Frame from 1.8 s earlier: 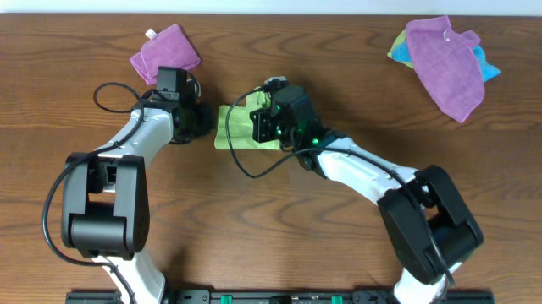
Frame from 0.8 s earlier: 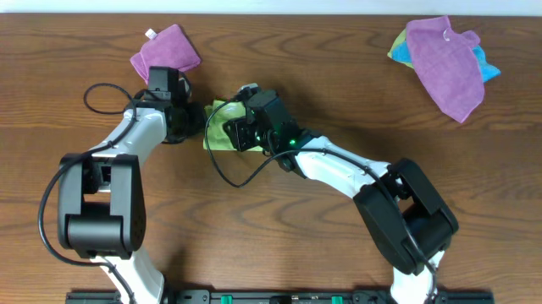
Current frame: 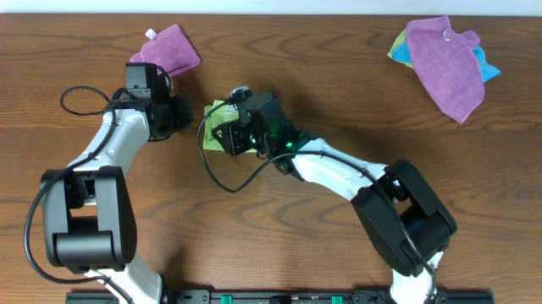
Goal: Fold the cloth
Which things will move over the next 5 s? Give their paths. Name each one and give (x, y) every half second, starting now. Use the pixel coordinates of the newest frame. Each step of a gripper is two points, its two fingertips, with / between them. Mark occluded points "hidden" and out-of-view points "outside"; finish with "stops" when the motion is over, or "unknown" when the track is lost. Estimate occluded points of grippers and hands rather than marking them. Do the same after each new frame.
green cloth with white tag: (236, 127) (236, 127) (236, 127) (238, 127) (239, 126) (240, 126) (241, 125) (241, 106) (222, 61) (192, 19) (177, 35)
robot's left gripper: (185, 117)/(193, 114) (176, 131)/(205, 116) (186, 133)/(212, 117) (199, 151)/(223, 133) (206, 150)/(228, 130) (213, 145)/(235, 124) (220, 139)/(229, 130) (232, 119)/(232, 119) (192, 24)/(192, 24) (180, 11)/(180, 10) (167, 33)/(167, 32)
robot's right gripper: (211, 133)/(226, 128) (226, 135)/(259, 124) (289, 158)/(328, 141) (350, 215)/(391, 206) (367, 218)/(408, 214) stops

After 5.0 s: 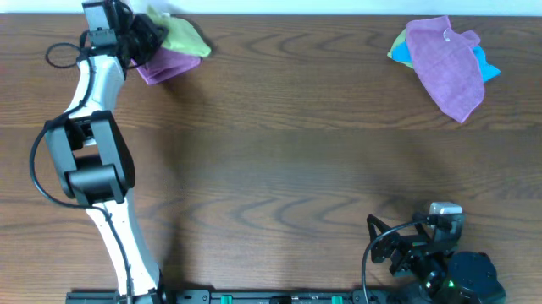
green cloth with white tag: (177, 35) (178, 43) (174, 43) (171, 44) (169, 46) (171, 52) stops
robot's left gripper: (167, 33)/(167, 32) (163, 51)/(164, 50) (156, 53)/(159, 50) (141, 58)/(151, 48) (131, 62)/(143, 49) (114, 32)/(125, 18) (168, 24)/(169, 22) (157, 42)/(157, 41) (153, 53)/(154, 52) (147, 53)/(149, 51) (130, 51)/(145, 44)

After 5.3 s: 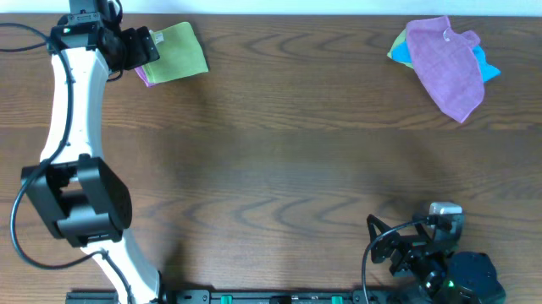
robot's left gripper: (116, 64)/(153, 50) (116, 81)/(154, 67) (119, 117)/(159, 104) (117, 107)/(160, 96) (122, 149)/(164, 140) (133, 190)/(174, 183) (139, 201)/(180, 197) (148, 213)/(188, 214) stops

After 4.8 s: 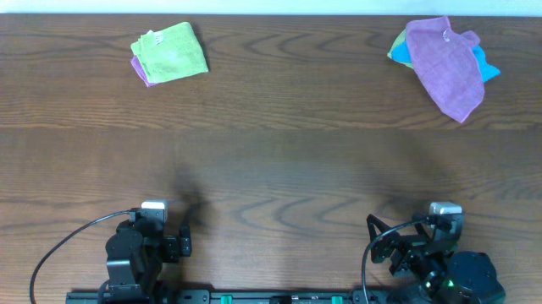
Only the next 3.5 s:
robot's right gripper: (370, 217)/(410, 214) (379, 210)/(422, 212) (383, 213)/(430, 211) (376, 210)/(420, 208) stops

